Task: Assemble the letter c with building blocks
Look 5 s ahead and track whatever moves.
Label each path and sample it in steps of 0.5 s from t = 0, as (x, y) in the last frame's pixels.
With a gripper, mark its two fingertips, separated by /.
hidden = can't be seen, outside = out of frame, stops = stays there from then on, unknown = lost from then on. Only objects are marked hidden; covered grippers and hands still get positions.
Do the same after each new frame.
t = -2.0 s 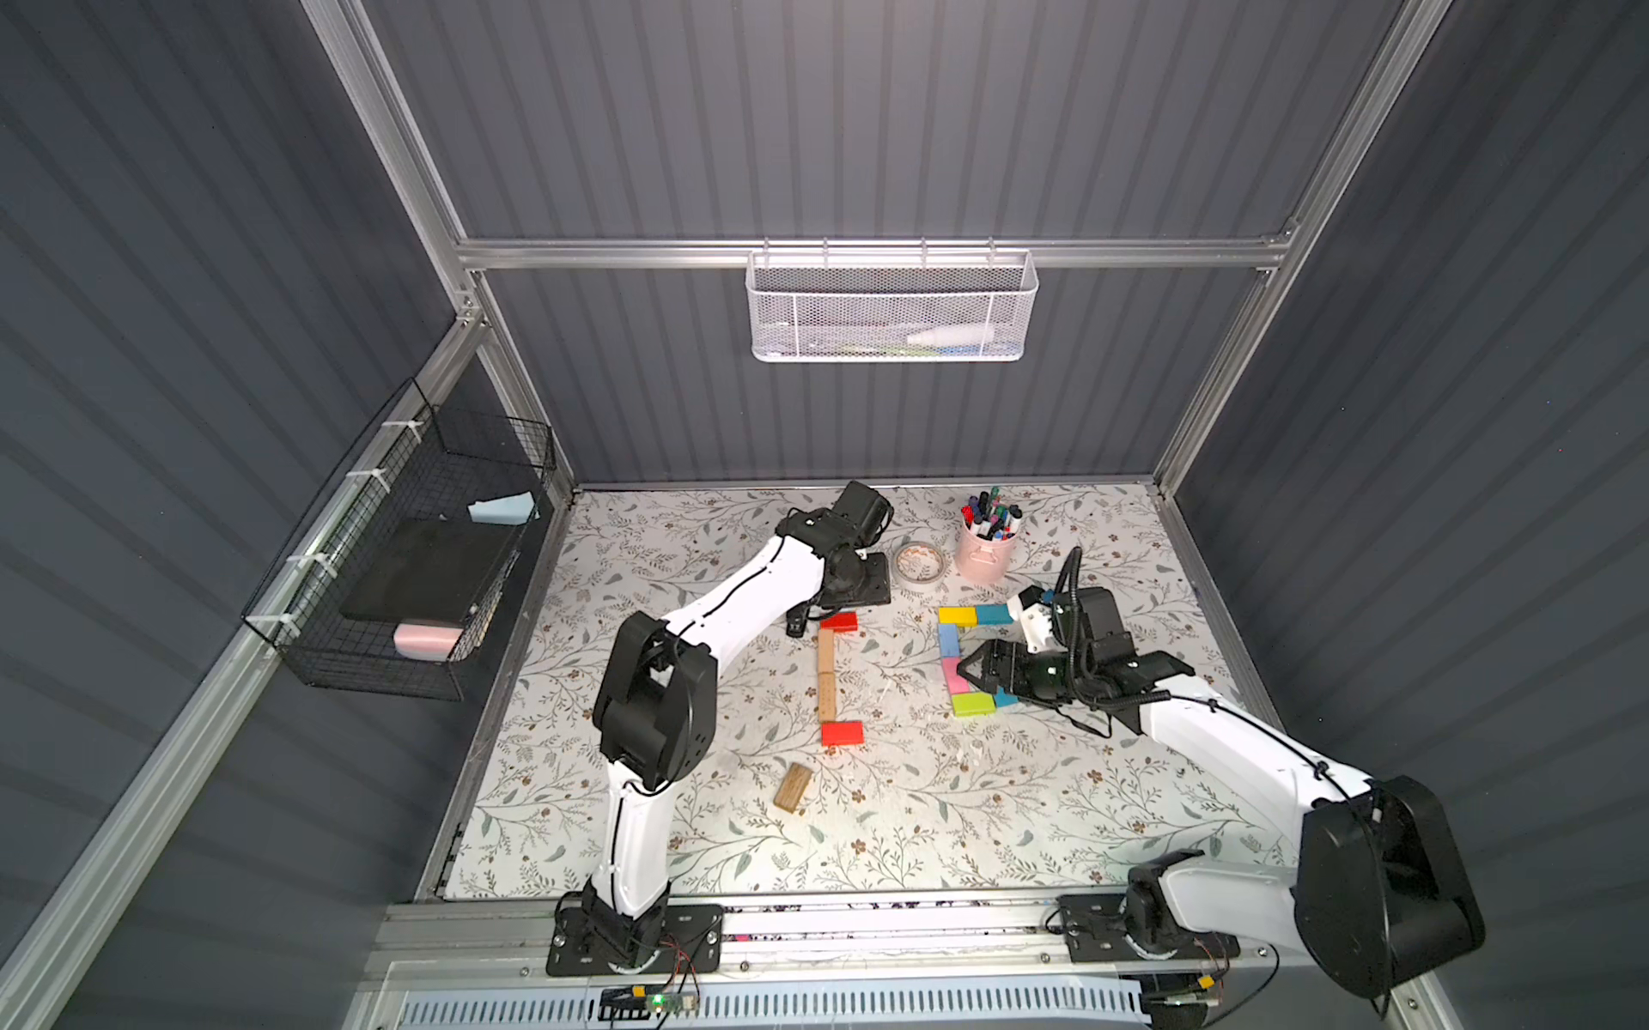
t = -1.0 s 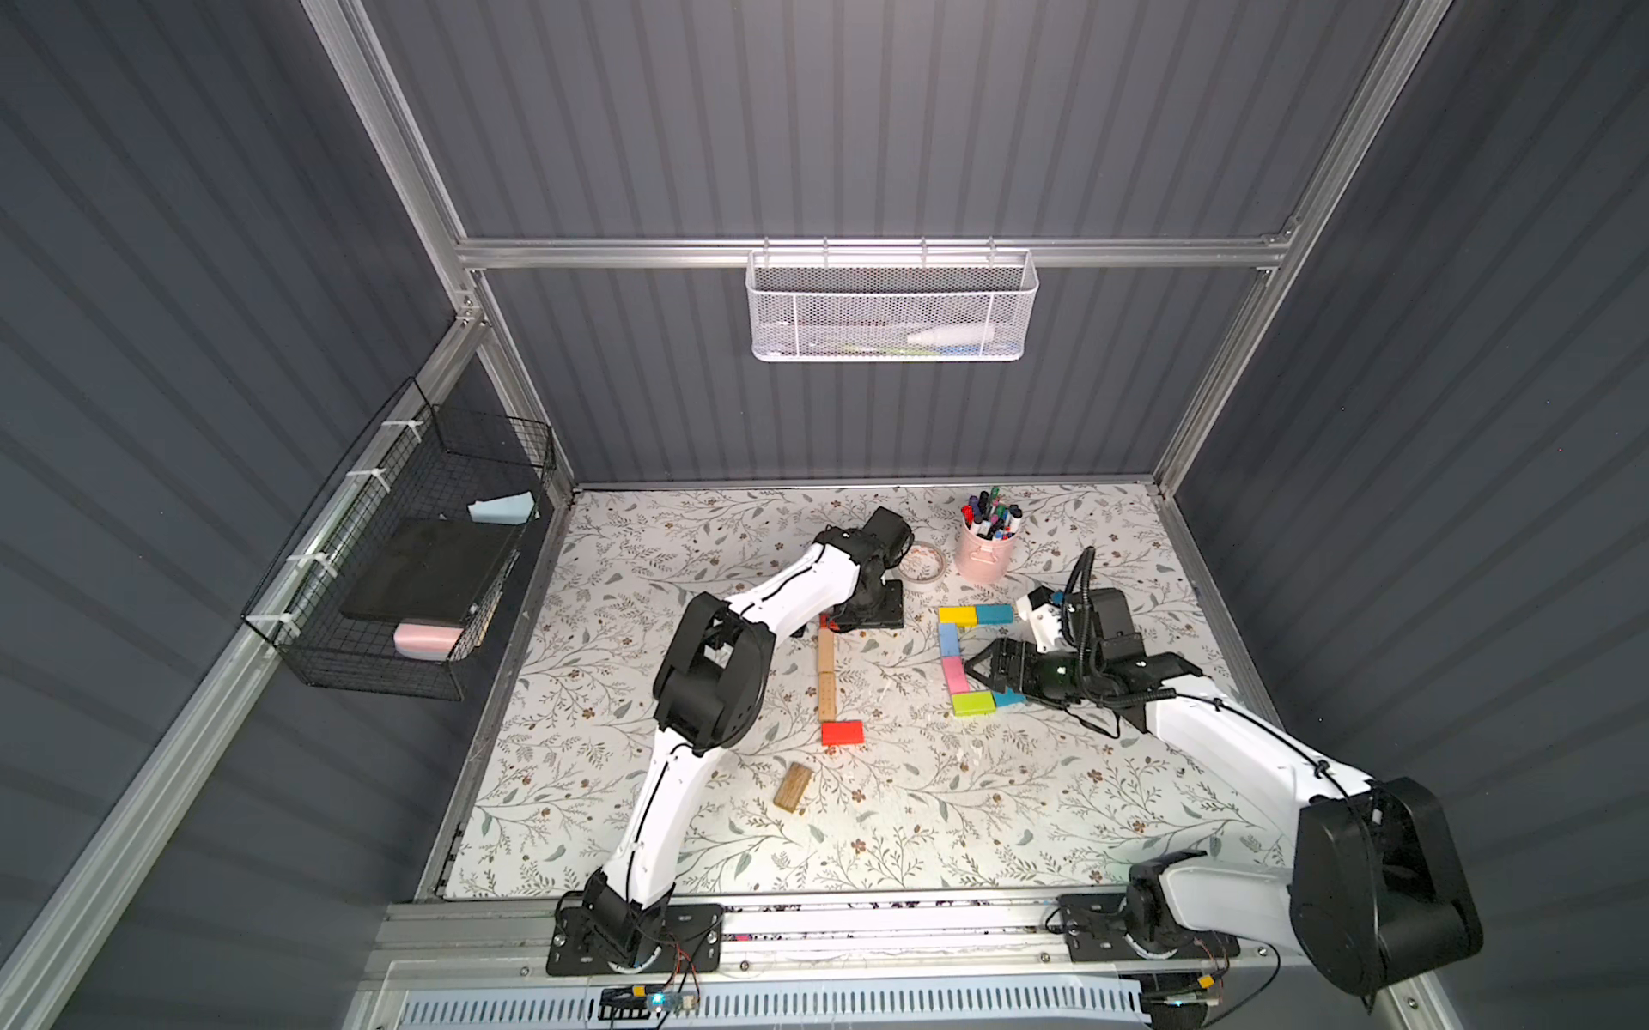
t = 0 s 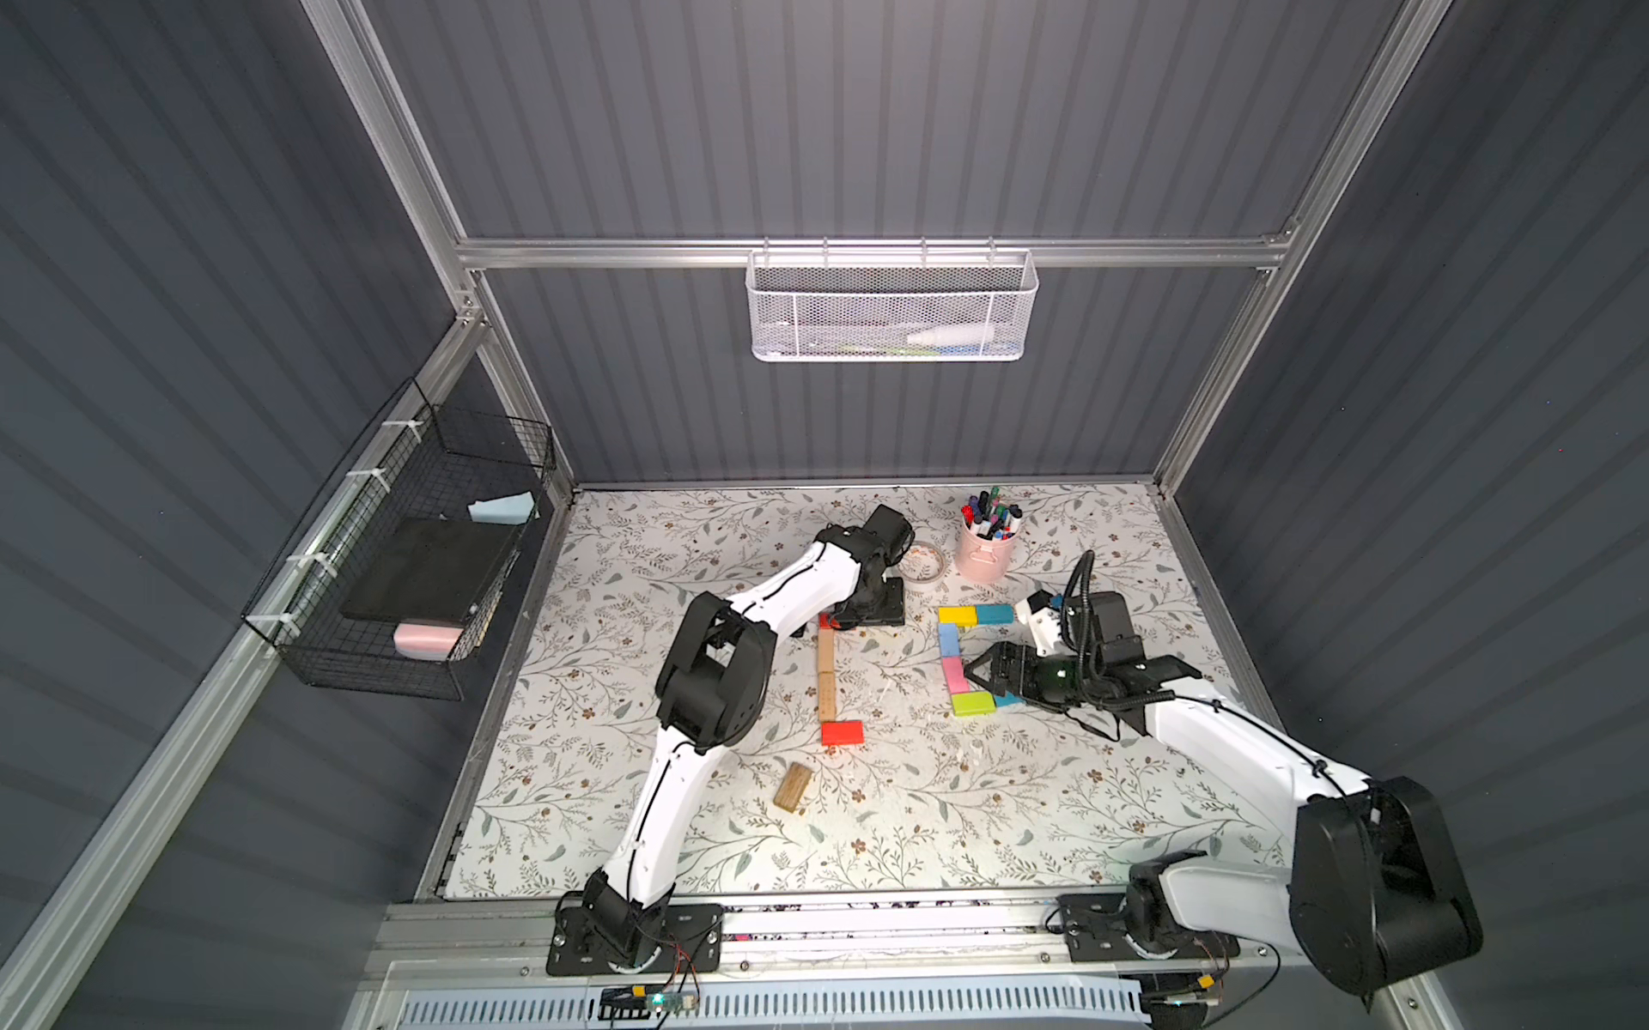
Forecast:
robot's left gripper: (864, 622)/(897, 621) (865, 621)/(900, 620) (864, 619)/(902, 618) (860, 617)/(898, 615) (784, 631)/(823, 622) (759, 662)/(796, 653) (750, 660)/(784, 649) stops
robot's right gripper: (966, 672)/(1005, 685) (966, 673)/(1005, 686) (967, 674)/(1005, 688) (962, 674)/(988, 685) (940, 641)/(952, 647) (915, 625)/(916, 625) (906, 630)/(907, 630) (902, 633)/(903, 633) (896, 627)/(897, 628) (903, 622)/(904, 623) (884, 640)/(885, 641)

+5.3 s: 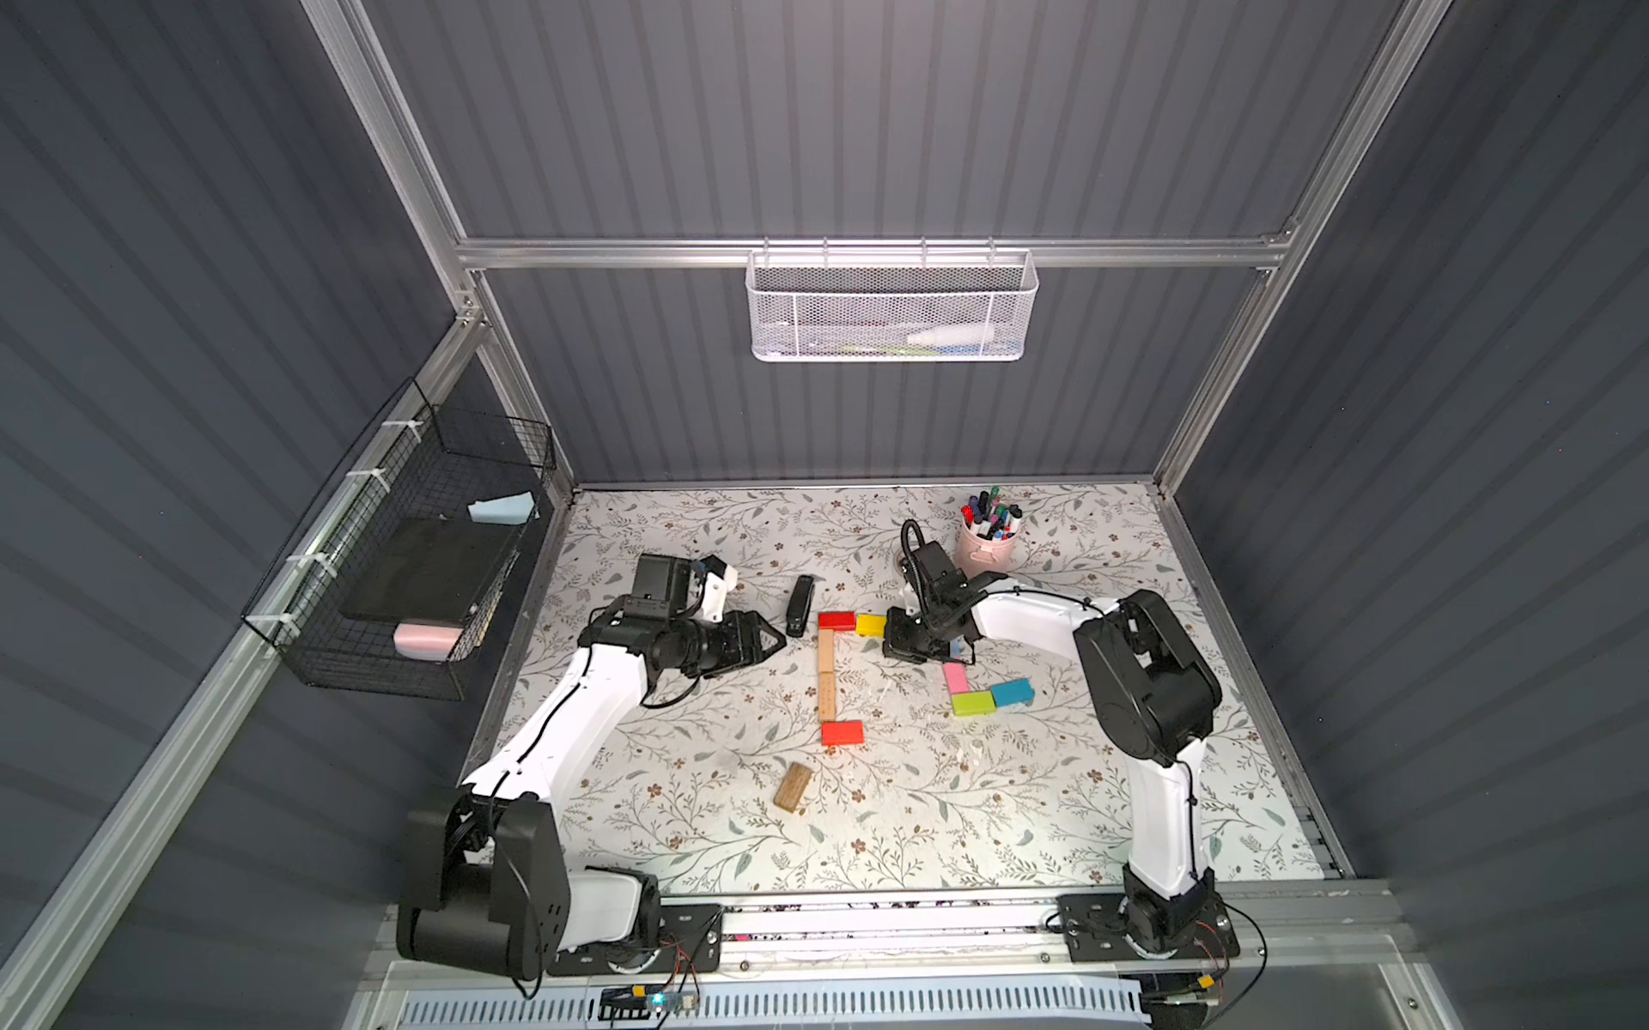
robot's left gripper: (751, 652)/(782, 641) (751, 652)/(782, 641) (750, 651)/(781, 641) (748, 651)/(780, 640) (744, 651)/(778, 640) (738, 657)/(773, 644) (724, 661)/(748, 641) stops
robot's right gripper: (885, 654)/(886, 654) (880, 641)/(881, 642) (878, 638)/(879, 638) (872, 634)/(873, 634) (874, 631)/(882, 632) (854, 672)/(888, 662) (783, 788)/(823, 745) (767, 818)/(806, 769) stops

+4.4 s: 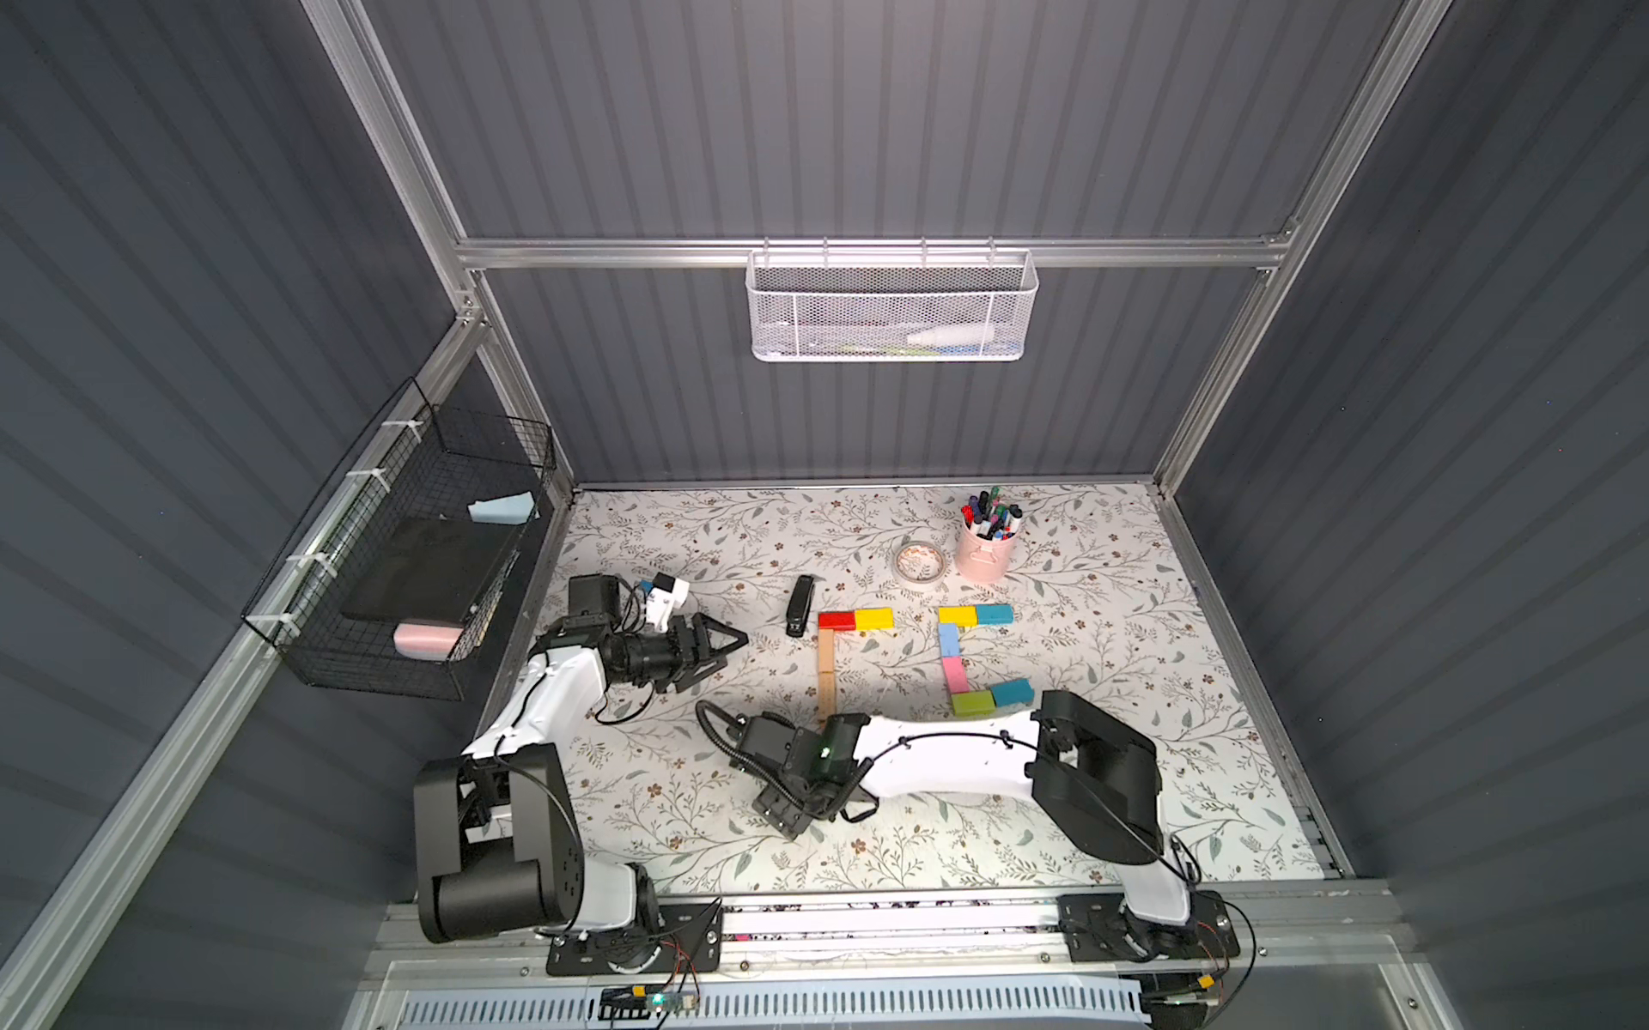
robot's left gripper: (727, 660)/(746, 639) (727, 662)/(747, 641) (730, 663)/(750, 643) (753, 673)/(776, 656) (761, 680)/(786, 664) stops
robot's right gripper: (773, 812)/(805, 768) (775, 811)/(801, 774) (789, 787)/(820, 757) (841, 728)/(877, 717) (878, 707)/(916, 704) (878, 719)/(916, 715) (870, 721)/(908, 717) stops

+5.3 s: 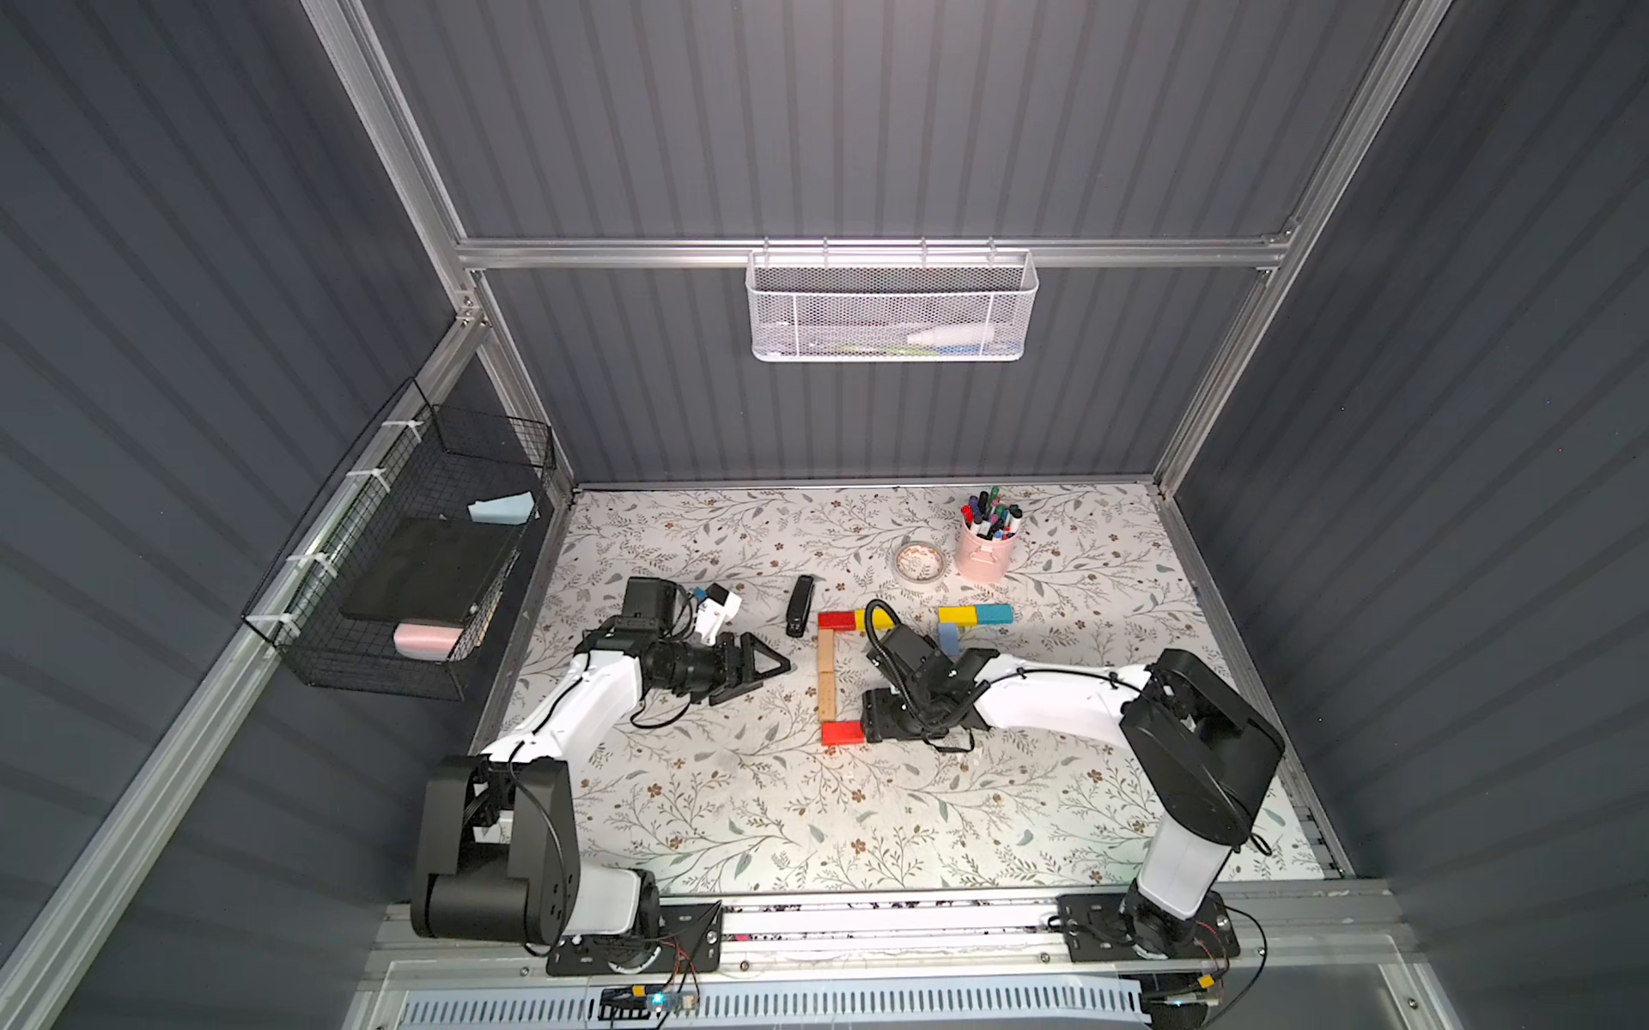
robot's left gripper: (764, 682)/(789, 667) (764, 682)/(789, 667) (760, 684)/(788, 668) (716, 634)/(753, 621) (636, 620)/(692, 607) (621, 622)/(676, 612) stops
robot's right gripper: (863, 725)/(903, 724) (860, 726)/(903, 724) (872, 694)/(915, 693) (990, 626)/(1054, 628) (1136, 635)/(1205, 664) (1078, 624)/(1138, 636) (1066, 606)/(1127, 613) stops

